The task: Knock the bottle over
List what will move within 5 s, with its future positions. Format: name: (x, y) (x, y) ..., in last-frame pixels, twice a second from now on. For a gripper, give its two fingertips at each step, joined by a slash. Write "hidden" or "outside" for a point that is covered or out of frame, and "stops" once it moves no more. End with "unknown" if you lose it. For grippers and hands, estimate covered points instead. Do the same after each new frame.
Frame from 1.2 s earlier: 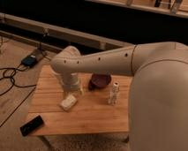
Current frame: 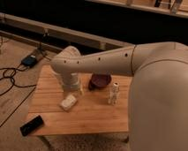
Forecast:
robot's right gripper: (66, 100)/(84, 98) (66, 100)/(84, 98) (66, 100)/(84, 98) (71, 100)/(89, 100) (83, 99)/(100, 102) (90, 96)/(107, 99) (96, 95)/(113, 98) (103, 93)/(119, 97) (106, 90)/(123, 93) (103, 87)/(119, 89) (94, 85)/(110, 87)

